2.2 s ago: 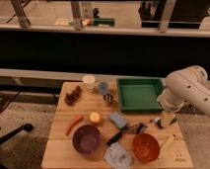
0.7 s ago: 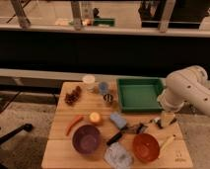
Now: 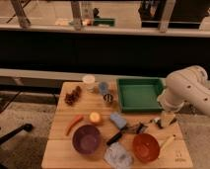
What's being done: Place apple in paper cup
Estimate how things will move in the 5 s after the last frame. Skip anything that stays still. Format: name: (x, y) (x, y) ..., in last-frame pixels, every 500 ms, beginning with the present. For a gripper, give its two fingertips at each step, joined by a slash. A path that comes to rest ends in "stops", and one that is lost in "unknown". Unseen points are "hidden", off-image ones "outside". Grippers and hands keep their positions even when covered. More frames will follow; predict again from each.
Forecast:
robot's right gripper: (164, 123)/(158, 100) (164, 123)/(158, 100) (164, 123)/(158, 100) (164, 123)/(158, 100) (164, 123)/(158, 100) (164, 123)/(158, 100) (164, 123)/(158, 100) (164, 123)/(158, 100) (164, 123)/(158, 99) (159, 122)/(153, 99) (152, 126)/(144, 102)

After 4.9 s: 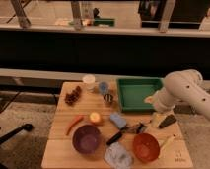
robot's right gripper: (154, 125)/(145, 101) (147, 130)/(136, 106) (140, 131)/(129, 107) (134, 132)/(122, 109) (127, 134)/(115, 111) (122, 134)/(109, 112) (115, 136)/(102, 114) (108, 134)/(96, 113) (104, 130)/(93, 110) (102, 129)/(91, 109) (101, 129)/(90, 110)

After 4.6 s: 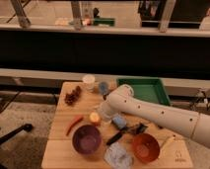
yellow-red apple: (95, 118) (95, 118) (95, 118) (95, 118) (95, 118) (95, 118) (95, 118) (94, 113) (92, 109) (90, 104) (87, 99)
robot's right gripper: (102, 129)/(91, 109) (101, 129)/(90, 110) (99, 129)/(88, 110) (98, 126)/(88, 107) (99, 125)/(90, 110) (97, 121)/(94, 116) (96, 117)/(95, 116) (95, 113)/(94, 112) (93, 109)/(93, 108) (91, 104)/(90, 103) (88, 99)/(87, 98)

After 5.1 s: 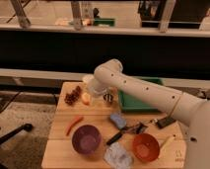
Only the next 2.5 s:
yellow-red apple: (87, 98) (84, 92) (83, 86) (84, 82) (86, 80) (85, 79)
robot's right gripper: (87, 98)/(87, 97) (85, 92)/(84, 91) (82, 87)/(82, 86) (84, 82)/(83, 81) (87, 80)/(87, 79) (85, 79)/(85, 78)

